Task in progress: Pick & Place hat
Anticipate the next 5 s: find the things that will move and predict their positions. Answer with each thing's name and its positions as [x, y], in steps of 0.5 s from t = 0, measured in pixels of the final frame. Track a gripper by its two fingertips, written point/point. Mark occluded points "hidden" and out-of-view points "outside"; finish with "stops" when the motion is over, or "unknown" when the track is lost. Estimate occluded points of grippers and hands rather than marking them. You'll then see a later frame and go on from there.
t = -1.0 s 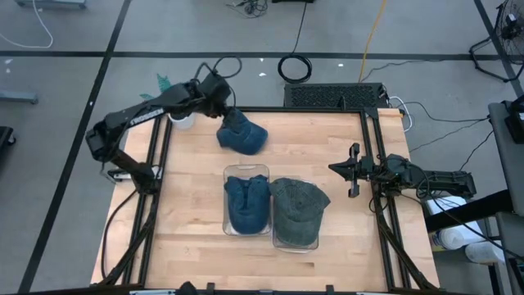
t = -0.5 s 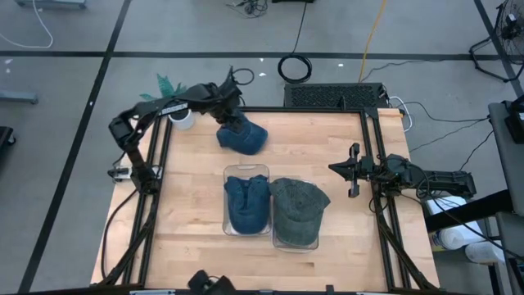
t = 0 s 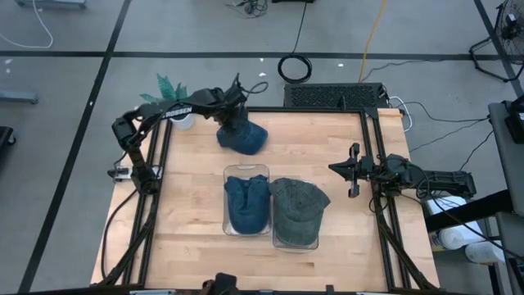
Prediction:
blue baseball cap: [242, 134] [242, 134] [242, 134] [242, 134] [244, 132] [246, 125] [249, 153] [244, 197] [248, 202] stops
robot's left gripper: [237, 122]/[236, 132] [237, 131]/[236, 139] [236, 130]/[236, 137] [237, 133]/[237, 140] [239, 132]/[239, 133] [238, 121]/[238, 121] [238, 148]/[238, 148] [236, 190]/[235, 190] [241, 203]/[241, 203] [235, 202]/[235, 202] [235, 208]/[235, 208]

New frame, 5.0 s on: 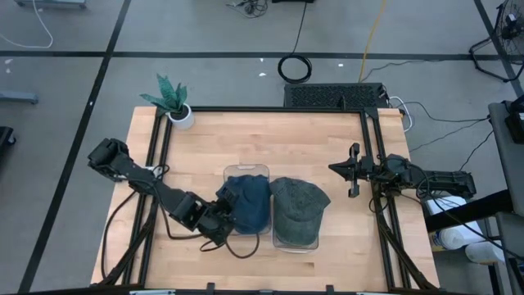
robot's left gripper: [235, 208]/[235, 208] [245, 202]/[243, 209] [236, 198]/[233, 211] [222, 184]/[221, 199] [219, 179]/[217, 192] [218, 188]/[213, 202] [214, 172]/[211, 184] [200, 164]/[199, 176] [201, 165]/[200, 175] [205, 167]/[205, 177] [205, 166]/[205, 177]

